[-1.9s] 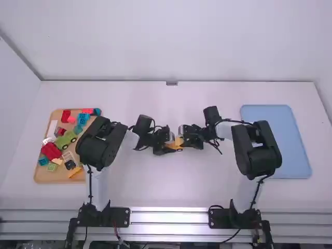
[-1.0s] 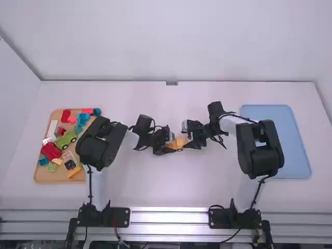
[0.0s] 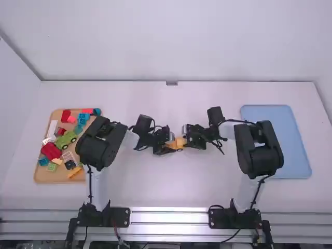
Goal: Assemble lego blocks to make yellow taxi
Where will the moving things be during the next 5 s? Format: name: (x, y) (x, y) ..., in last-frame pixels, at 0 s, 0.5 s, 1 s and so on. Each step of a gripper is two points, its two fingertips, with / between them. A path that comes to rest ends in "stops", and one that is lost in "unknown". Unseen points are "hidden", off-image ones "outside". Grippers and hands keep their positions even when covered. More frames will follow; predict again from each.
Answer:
robot's right gripper: (183, 145)/(183, 138) (183, 144)/(182, 138) (182, 143)/(182, 138) (181, 143)/(181, 138) (180, 144)/(179, 139) (181, 146)/(181, 134) (175, 138)/(175, 138) (177, 142)/(177, 142) (181, 140)/(181, 140) (180, 136)/(180, 136) (176, 138)/(176, 138)

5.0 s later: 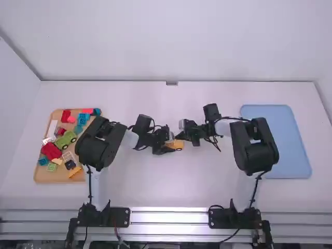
robot's left gripper: (174, 140)/(175, 150) (174, 140)/(174, 151) (174, 140)/(174, 151) (174, 140)/(174, 151) (172, 134)/(174, 152) (162, 137)/(165, 154) (138, 112)/(151, 125) (92, 122)/(112, 118) (51, 146)/(69, 131) (50, 163)/(65, 144) (34, 168)/(47, 149)
robot's right gripper: (176, 138)/(176, 138) (176, 141)/(176, 141) (177, 143)/(177, 143) (190, 131)/(192, 112) (188, 120)/(196, 103) (191, 119)/(202, 103) (193, 115)/(206, 101) (186, 112)/(196, 92) (188, 107)/(200, 88) (186, 108)/(196, 88) (186, 108)/(196, 88)

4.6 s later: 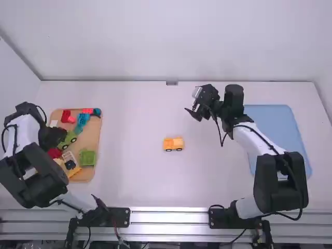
robot's left gripper: (46, 161)/(62, 143) (35, 168)/(46, 151) (49, 163)/(57, 152) (52, 167)/(60, 156) (54, 166)/(60, 159) (58, 168)/(63, 162) (59, 166)/(64, 161) (59, 166)/(64, 161) (61, 166)/(64, 161) (61, 165)/(64, 162) (54, 153)/(57, 149)

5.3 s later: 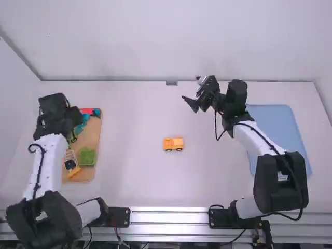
yellow sloped lego brick: hidden hidden (155, 101) (162, 99) (165, 97) (166, 96) (167, 94) (168, 94) (187, 104) (189, 123) (178, 119)
robot's left gripper: (68, 117)/(72, 115) (125, 100)/(129, 102) (158, 102)/(161, 105) (161, 97)/(164, 100) (164, 97)/(167, 100) (167, 95)/(170, 98) (167, 93)/(170, 96) (161, 87)/(177, 102) (152, 96)/(169, 107) (141, 93)/(160, 102) (103, 109)/(128, 109)
robot's right gripper: (183, 96)/(196, 78) (180, 97)/(192, 79) (167, 102)/(175, 90) (163, 102)/(167, 92) (162, 97)/(168, 89) (163, 93)/(168, 87) (163, 91)/(166, 88) (165, 89)/(168, 86) (184, 102)/(189, 100) (183, 120)/(188, 117) (171, 116)/(174, 111)

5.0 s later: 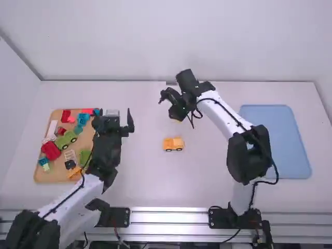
yellow sloped lego brick: (178, 119) (159, 132) (155, 138) (155, 143) stops
robot's left gripper: (103, 109)/(128, 109) (80, 132)/(106, 125) (72, 131)/(100, 124) (78, 125)/(107, 122) (85, 120)/(112, 118) (86, 119)/(113, 117) (86, 119)/(113, 117) (84, 118)/(112, 116) (113, 104)/(135, 113) (134, 102)/(149, 116) (136, 102)/(150, 118)
robot's right gripper: (171, 116)/(174, 111) (153, 132)/(154, 127) (149, 139)/(149, 134) (151, 145)/(151, 140) (149, 147)/(149, 142) (150, 150)/(150, 137) (146, 143)/(147, 126) (149, 115)/(156, 99) (162, 107)/(171, 93) (168, 102)/(178, 89) (172, 100)/(187, 87)

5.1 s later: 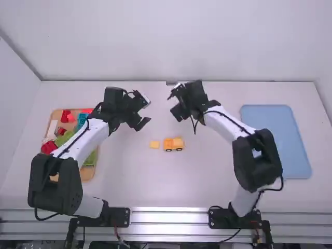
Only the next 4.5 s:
yellow sloped lego brick: (154, 145) (154, 145) (154, 145) (154, 145) (154, 145) (154, 145) (154, 145) (155, 144) (160, 143) (166, 142)
robot's left gripper: (137, 103)/(149, 119) (154, 119)/(157, 138) (149, 124)/(150, 143) (152, 131)/(152, 150) (154, 136)/(154, 151) (156, 138)/(156, 150) (155, 139)/(156, 150) (155, 142)/(155, 146) (159, 137)/(159, 142) (166, 139)/(167, 145)
robot's right gripper: (173, 109)/(189, 96) (183, 129)/(192, 110) (187, 128)/(194, 108) (181, 130)/(187, 109) (179, 131)/(185, 110) (179, 131)/(185, 110) (180, 131)/(185, 110) (181, 129)/(186, 109) (178, 140)/(180, 119) (178, 152)/(177, 133)

